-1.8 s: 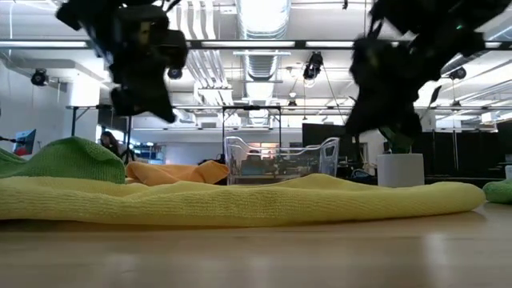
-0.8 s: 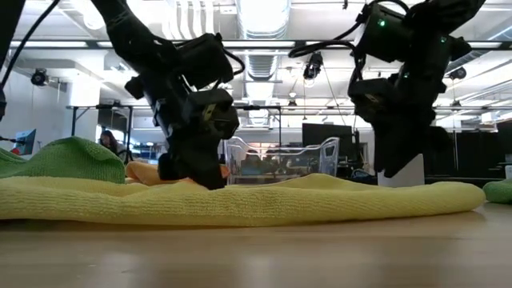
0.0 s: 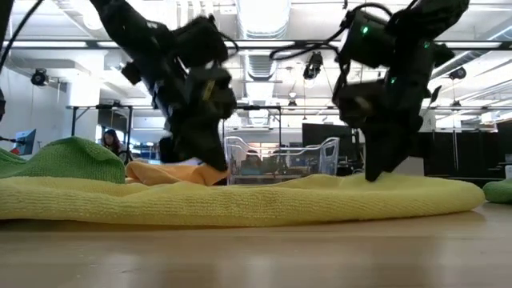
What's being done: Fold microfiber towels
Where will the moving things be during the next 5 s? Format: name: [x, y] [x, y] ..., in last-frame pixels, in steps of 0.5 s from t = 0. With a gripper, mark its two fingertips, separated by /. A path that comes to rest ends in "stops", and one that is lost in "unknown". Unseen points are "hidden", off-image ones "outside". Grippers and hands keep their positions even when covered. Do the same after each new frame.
yellow microfiber towel: [238, 200] [220, 192] [185, 193] [182, 190] [186, 186] [183, 182] [159, 182] [142, 190] [135, 188] [126, 184] [122, 192]
robot's left gripper: [225, 162]/[225, 162] [213, 91]/[213, 91] [193, 86]/[193, 85] [177, 98]/[177, 98] [184, 123]/[184, 123] [177, 115]/[177, 115] [148, 39]/[148, 39] [151, 40]/[151, 40] [163, 43]/[163, 43] [159, 29]/[159, 29] [159, 30]/[159, 30]
robot's right gripper: [369, 183]/[371, 184] [318, 127]/[318, 127] [248, 124]/[248, 124] [227, 108]/[230, 113] [222, 55]/[227, 71] [226, 75]/[226, 75] [183, 55]/[183, 55] [147, 119]/[147, 119] [128, 85]/[136, 101] [135, 41]/[145, 65] [151, 93]/[161, 110]

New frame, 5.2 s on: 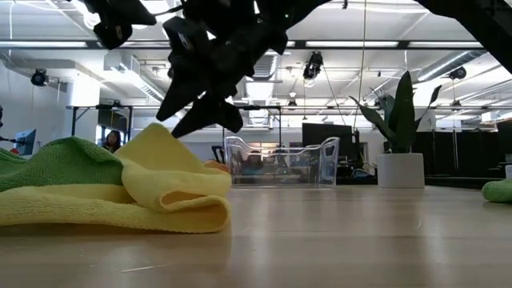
yellow microfiber towel: [120, 196] [120, 196] [164, 195] [259, 193] [304, 190] [304, 190] [304, 190] [303, 190] [302, 185] [302, 172] [283, 177]
robot's left gripper: [155, 21]/[155, 21] [152, 15]/[152, 15] [157, 25]/[157, 25] [174, 19]/[174, 19] [202, 22]/[202, 21] [238, 61]/[238, 61] [227, 65]/[227, 65] [206, 45]/[206, 45] [197, 50]/[197, 50] [197, 50]/[197, 50] [194, 42]/[194, 42]
robot's right gripper: [160, 115]/[172, 131] [203, 129]/[211, 144] [218, 197]/[225, 201] [308, 205]/[308, 202] [334, 109]/[335, 113] [357, 87]/[362, 101] [336, 167]/[347, 176] [325, 191]/[336, 197] [328, 182]/[328, 182] [317, 126]/[317, 126] [286, 72]/[286, 72]

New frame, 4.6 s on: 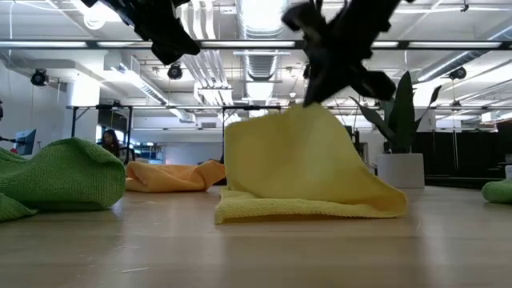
yellow microfiber towel: [302, 170] [278, 179] [253, 188] [228, 197] [230, 199] [231, 200] [235, 201] [235, 201] [237, 201] [243, 201] [249, 201]
robot's left gripper: [197, 50]/[197, 50] [193, 36]/[193, 36] [184, 15]/[184, 15] [171, 30]/[171, 30] [158, 37]/[158, 37] [154, 29]/[154, 29] [157, 32]/[157, 32] stops
robot's right gripper: [305, 108]/[305, 108] [276, 66]/[276, 66] [203, 122]/[203, 122] [147, 97]/[158, 108] [240, 133]/[249, 140] [290, 184]/[292, 184] [297, 199]/[297, 199] [284, 150]/[284, 150] [283, 169]/[284, 172] [304, 194]/[304, 194] [322, 182]/[322, 182]

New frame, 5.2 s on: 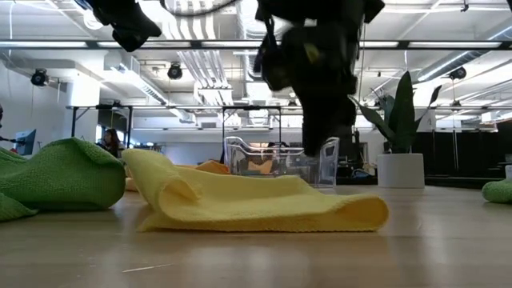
yellow microfiber towel: [251, 201] [251, 201] [251, 201] [263, 202] [277, 204] [279, 200] [278, 196] [274, 199] [268, 203] stops
orange microfiber towel: [175, 177] [175, 177] [175, 177] [171, 177] [166, 177] stops
robot's left gripper: [159, 35]/[159, 35] [154, 109]/[154, 109] [197, 157]/[197, 157] [230, 178]/[230, 178] [201, 191]/[201, 191] [202, 150]/[202, 150] [227, 167]/[227, 167] [204, 195]/[204, 195] [199, 137]/[199, 137] [132, 40]/[129, 36] [158, 144]/[137, 120]
robot's right gripper: [308, 152]/[308, 152] [229, 74]/[240, 90] [268, 131]/[281, 143] [323, 187]/[336, 195] [394, 220]/[399, 220] [362, 189]/[365, 188] [330, 130]/[334, 135] [361, 208]/[366, 209] [362, 161]/[364, 164] [420, 148]/[405, 156] [386, 170]/[370, 171]

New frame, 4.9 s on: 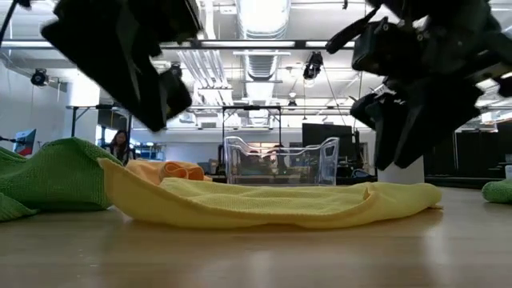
yellow microfiber towel: [270, 202] [266, 202] [262, 202] [258, 202] [252, 201] [250, 204] [250, 204] [250, 204] [252, 202] [256, 200] [258, 200]
robot's left gripper: [157, 131]/[136, 108] [154, 149]/[133, 123] [154, 148]/[134, 121] [156, 146]/[136, 118] [156, 144]/[136, 115] [156, 143]/[136, 115] [157, 143]/[136, 115] [156, 144]/[135, 115] [156, 144]/[135, 116] [85, 147]/[43, 109] [95, 174]/[52, 158]
robot's right gripper: [394, 166]/[377, 168] [385, 197]/[368, 195] [373, 204]/[367, 203] [367, 197]/[363, 197] [356, 180]/[352, 180] [362, 168]/[351, 170] [365, 180]/[347, 180] [363, 191]/[357, 191] [360, 170]/[360, 170] [379, 154]/[379, 154] [379, 154]/[379, 154]

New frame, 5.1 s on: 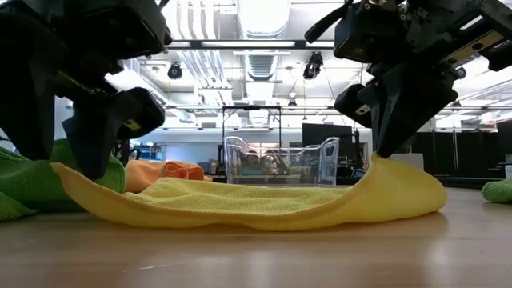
yellow microfiber towel: [258, 200] [262, 200] [267, 156] [273, 113] [224, 56] [292, 13] [285, 91] [287, 156] [302, 179] [291, 202] [280, 204]
robot's left gripper: [94, 175]/[48, 160] [106, 176]/[97, 174] [147, 79]/[147, 79] outside outside outside outside outside [175, 11]/[175, 11] [197, 111]/[197, 111] [204, 127]/[204, 127]
robot's right gripper: [379, 154]/[379, 154] [379, 155]/[379, 155] [370, 117]/[370, 117] [372, 35]/[372, 35] outside outside outside outside outside [389, 96]/[389, 96] [366, 122]/[366, 122]

